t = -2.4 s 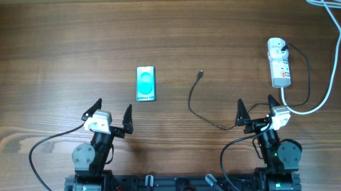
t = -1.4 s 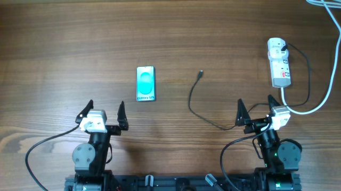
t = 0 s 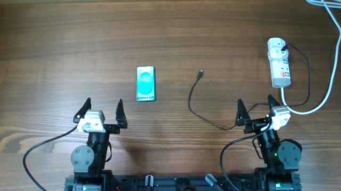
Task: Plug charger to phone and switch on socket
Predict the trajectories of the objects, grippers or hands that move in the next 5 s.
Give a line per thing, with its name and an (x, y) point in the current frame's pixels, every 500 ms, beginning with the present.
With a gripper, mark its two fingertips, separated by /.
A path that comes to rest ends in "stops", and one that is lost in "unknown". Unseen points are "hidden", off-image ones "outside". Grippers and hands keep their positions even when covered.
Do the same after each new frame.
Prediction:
robot's left gripper: (91, 98)/(120, 100) (91, 70)/(121, 72) (109, 51)/(136, 48) (122, 65)/(145, 61) (125, 78)/(147, 73) (132, 81)/(154, 78) (133, 83)/(155, 82) (137, 87)/(158, 86) (137, 85)/(156, 84) (139, 85)/(154, 83) (140, 80)/(155, 78)

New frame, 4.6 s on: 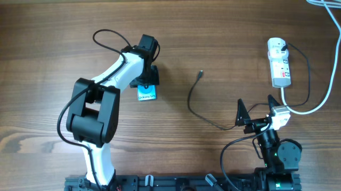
blue-screen Galaxy phone: (146, 83) (147, 78) (148, 79) (155, 73) (161, 73) (165, 70) (163, 64) (169, 60) (171, 59) stops
robot's left gripper: (139, 84)/(154, 83) (140, 79)/(155, 77) (142, 79)/(157, 78) (150, 74)/(164, 71) (156, 75)/(169, 68) (163, 76)/(172, 63) (162, 72)/(168, 56) (168, 69)/(172, 52) (169, 68)/(173, 51) stops

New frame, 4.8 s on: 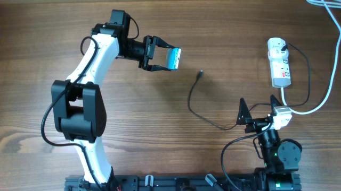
blue-screen Galaxy phone: (173, 58) (173, 58) (173, 58) (166, 60) (159, 62) (155, 63) (161, 64) (168, 69) (173, 73) (176, 74) (192, 64)
robot's left gripper: (171, 67)/(175, 50) (171, 67)/(175, 50) (171, 67)/(175, 50) (171, 67)/(175, 50) (168, 68)/(172, 52) (150, 71)/(156, 57) (156, 70)/(163, 56) (166, 76)/(174, 61) (171, 79)/(180, 65) (172, 78)/(180, 64) (175, 72)/(178, 66)
robot's right gripper: (242, 98)/(270, 95) (242, 98)/(270, 96) (242, 98)/(270, 96) (243, 98)/(270, 96) (239, 94)/(263, 92) (215, 75)/(230, 72) (192, 74)/(202, 77) (175, 74)/(183, 76) (177, 71)/(183, 72) (177, 73)/(179, 73) (183, 68)/(183, 68)

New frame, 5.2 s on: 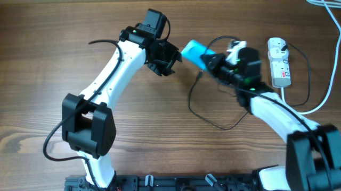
blue-screen Galaxy phone: (200, 56) (206, 41) (196, 44) (194, 40) (189, 38) (169, 40) (142, 37) (137, 36) stops
robot's left gripper: (175, 71)/(181, 62) (184, 41)/(192, 26) (189, 40)/(194, 31) (193, 37)/(193, 37) (188, 35)/(188, 34) (167, 37)/(167, 36) (143, 34)/(143, 34) (135, 33)/(135, 32) stops
robot's right gripper: (204, 55)/(204, 56) (210, 43)/(209, 44) (196, 42)/(195, 43) (196, 42)/(196, 43) (198, 37)/(195, 45) (212, 48)/(219, 60) (209, 61)/(217, 66) (195, 76)/(200, 77) (196, 76)/(201, 78) (196, 75)/(200, 76) (191, 67)/(192, 67)

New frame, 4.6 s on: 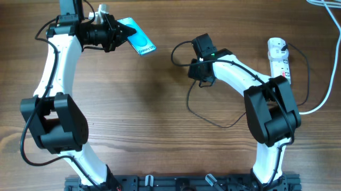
blue-screen Galaxy phone: (136, 36) (137, 34) (139, 32) (142, 30) (151, 30) stops
black charger cable plug: hidden hidden (175, 60) (164, 62) (159, 62) (163, 59) (165, 58) (163, 60) (160, 60) stops
robot's left gripper: (135, 33)/(136, 32) (135, 33)/(135, 32) (140, 27)/(140, 26) (142, 24)/(142, 24) (153, 25)/(153, 25) stops
robot's right gripper: (197, 75)/(198, 75) (191, 57)/(191, 57) (177, 66)/(177, 66) (164, 65)/(165, 65) (159, 65)/(159, 65) (165, 60)/(165, 60) (165, 61)/(165, 61) (164, 65)/(164, 65) (160, 64)/(160, 64) stops

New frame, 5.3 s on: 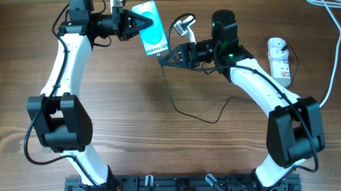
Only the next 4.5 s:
blue-screen Galaxy phone: (150, 28) (151, 28) (155, 27) (156, 27) (154, 27) (156, 42) (162, 66) (163, 68) (162, 70) (162, 72)
black charger cable plug: (160, 58) (161, 58) (164, 57) (165, 57) (163, 58) (163, 71) (165, 91) (165, 91) (164, 92) (164, 94)
robot's left gripper: (152, 24)/(152, 23) (153, 24)/(153, 24) (157, 23)/(157, 23) (159, 23)/(159, 23) (158, 24)/(158, 24) (153, 42)/(153, 42) (163, 62)/(164, 62) (164, 64)/(164, 64) (162, 67)/(162, 67) (161, 69)/(162, 69)
robot's right gripper: (161, 62)/(160, 62) (161, 61)/(161, 61) (165, 59)/(165, 59) (166, 59)/(166, 59) (170, 58)/(169, 58) (180, 54)/(178, 54) (182, 55)/(195, 61) (202, 58)/(224, 63) stops

